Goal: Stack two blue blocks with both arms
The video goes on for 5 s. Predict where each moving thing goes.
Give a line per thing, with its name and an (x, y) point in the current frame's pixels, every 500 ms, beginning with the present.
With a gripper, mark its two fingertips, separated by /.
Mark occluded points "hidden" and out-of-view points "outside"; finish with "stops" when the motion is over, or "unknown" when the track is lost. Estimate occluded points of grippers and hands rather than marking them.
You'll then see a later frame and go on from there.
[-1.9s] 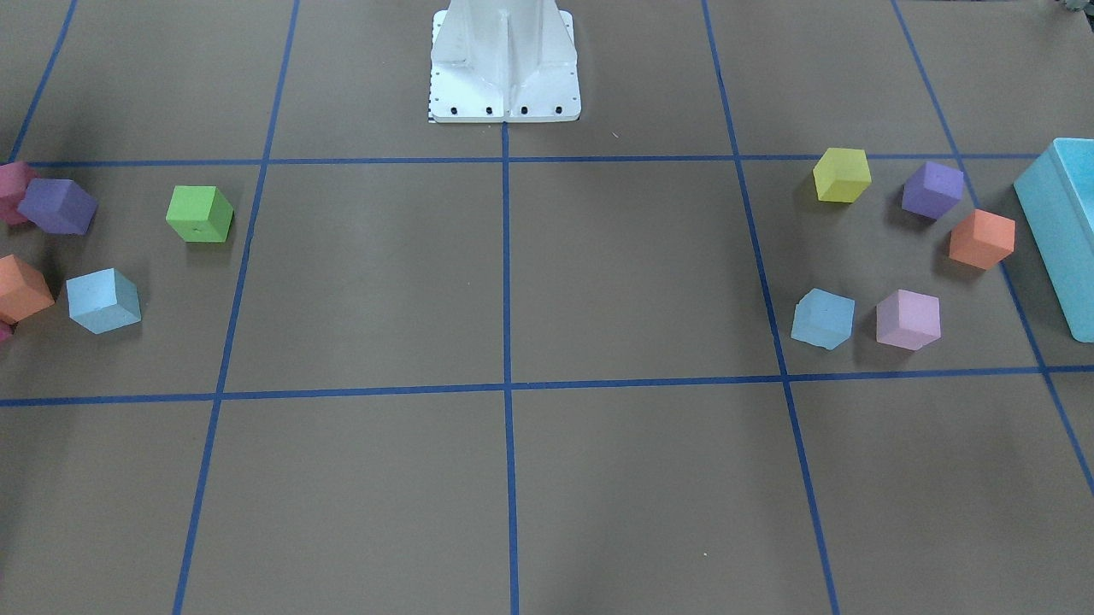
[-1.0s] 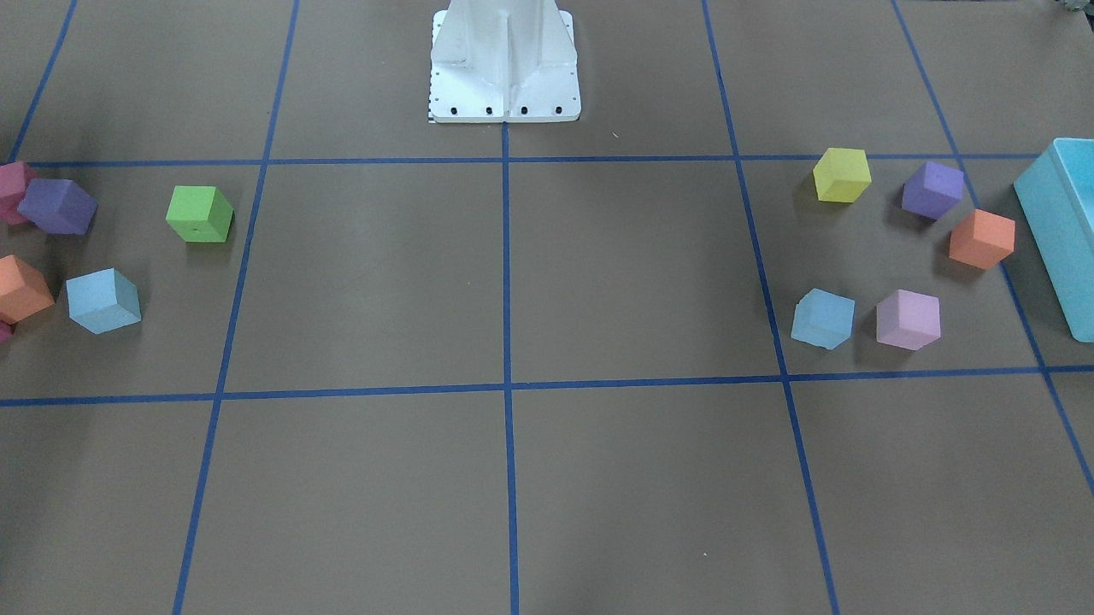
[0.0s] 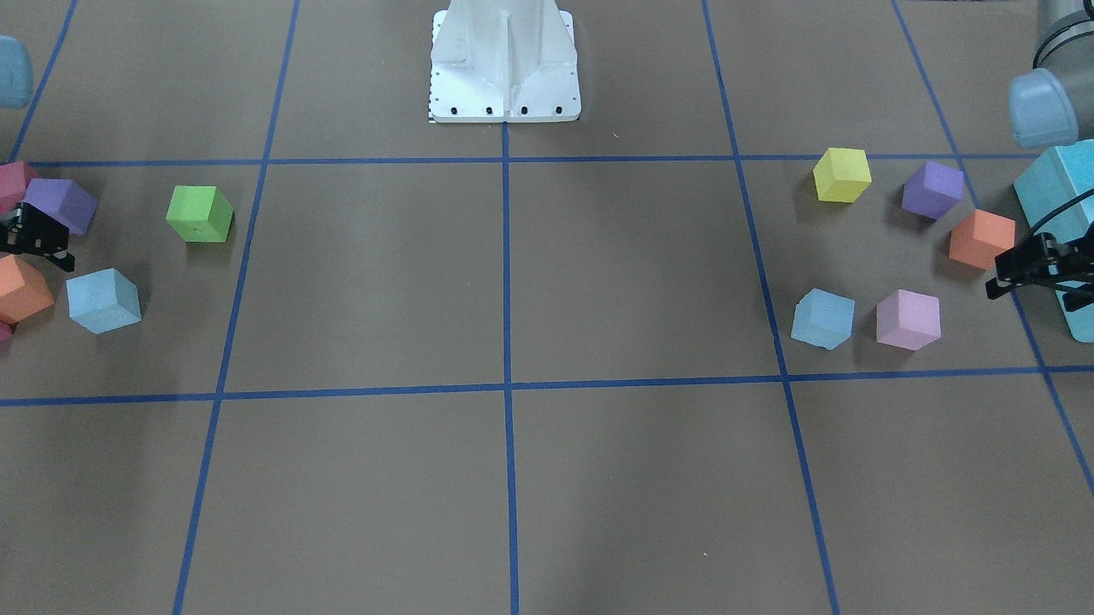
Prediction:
light blue block: (104, 301) (104, 301) (104, 301) (104, 301) (104, 301) (104, 301) (103, 302) (113, 302) (143, 302) (173, 302) (267, 288)
robot's left gripper: (1063, 305)/(991, 292) (979, 310)/(913, 299) (919, 321)/(859, 311) (881, 325)/(820, 317) (878, 325)/(818, 317) (877, 325)/(818, 317) (875, 326)/(816, 317) (875, 326)/(815, 317) (875, 324)/(816, 314) (852, 322)/(795, 312) (843, 321)/(792, 313)
robot's right gripper: (69, 267)/outside (91, 279)/(17, 293) (104, 293)/(32, 307) (110, 296)/(40, 310) (121, 297)/(51, 310) (126, 296)/(59, 310) (128, 301)/(66, 315) (128, 307)/(80, 319) (134, 308)/(94, 319) (183, 306)/(142, 315) (296, 297)/(254, 302)

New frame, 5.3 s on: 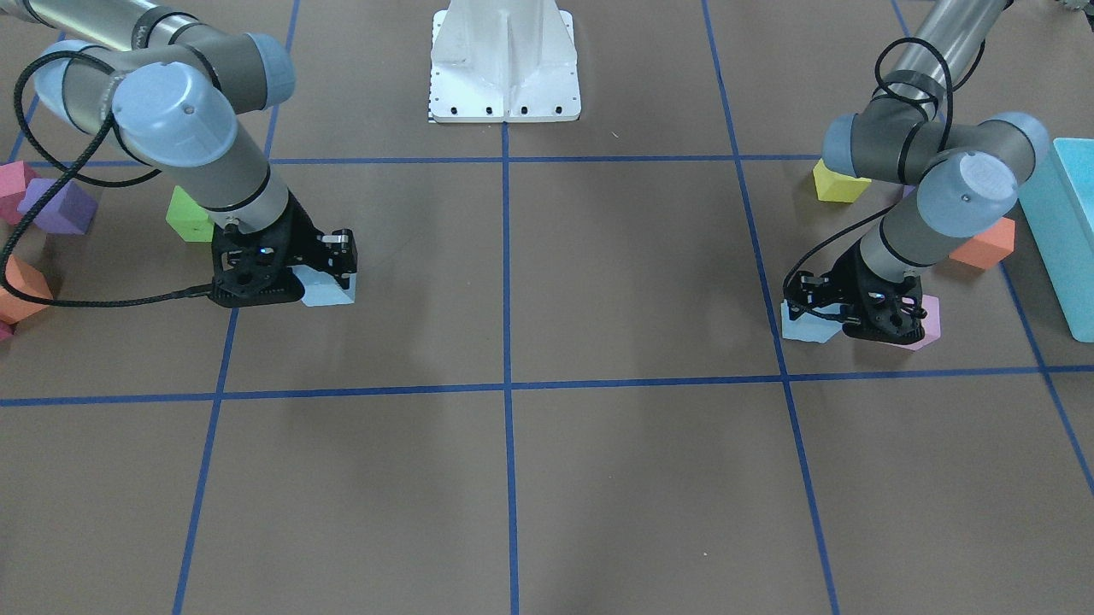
light blue block: (326, 278) (416, 267) (482, 266) (498, 282) stops
light blue block: (812, 314) (797, 308) (779, 304) (750, 301) (702, 296) (654, 291) (608, 285) (564, 276) (528, 270) (519, 268) (510, 267)
robot's left gripper: (830, 320)/(793, 314) (825, 313)/(788, 308) (800, 305)/(761, 303) (781, 304)/(741, 304) (760, 302)/(720, 304) (701, 293)/(661, 295) (625, 285)/(584, 285) (573, 275)/(532, 277) (547, 267)/(507, 268) (533, 263)/(493, 263) (532, 259)/(486, 258)
robot's right gripper: (346, 285)/(305, 289) (447, 262)/(407, 264) (499, 275)/(460, 275) (516, 292)/(479, 293) (527, 291)/(482, 293) (514, 310)/(451, 313) (461, 337)/(396, 342) (434, 352)/(367, 358) stops

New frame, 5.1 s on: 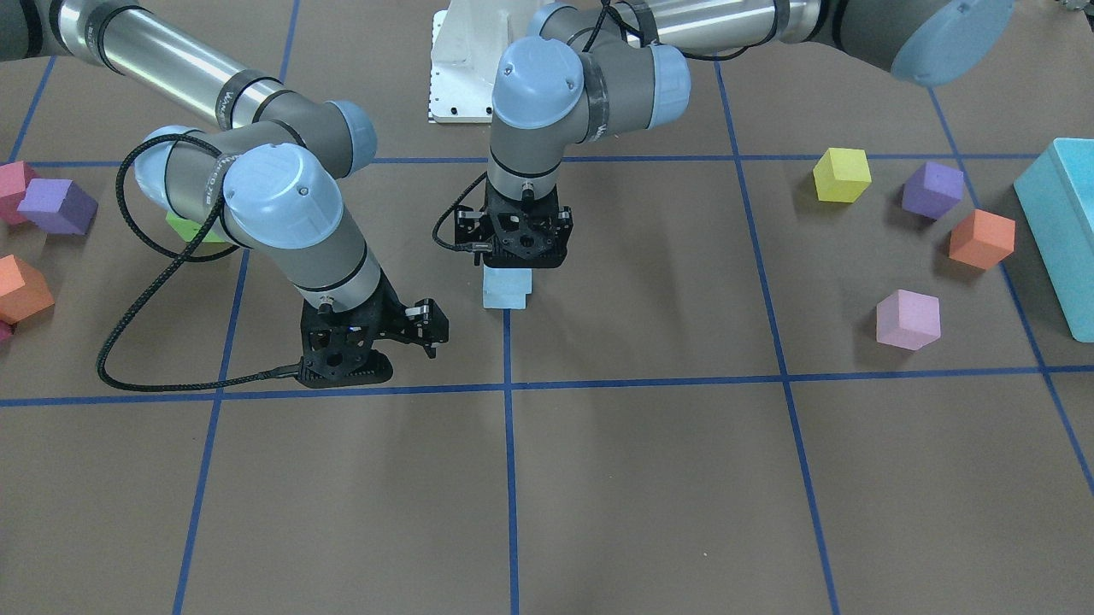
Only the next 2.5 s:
robot's left gripper: (534, 258)/(483, 257) (552, 261)/(488, 257) (680, 289)/(611, 276) (912, 319)/(836, 297) (1092, 312)/(1012, 295) outside/(1071, 271)
robot's right gripper: (430, 354)/(362, 360) (411, 352)/(340, 362) (285, 335)/(208, 345) (148, 298)/(69, 304) outside outside

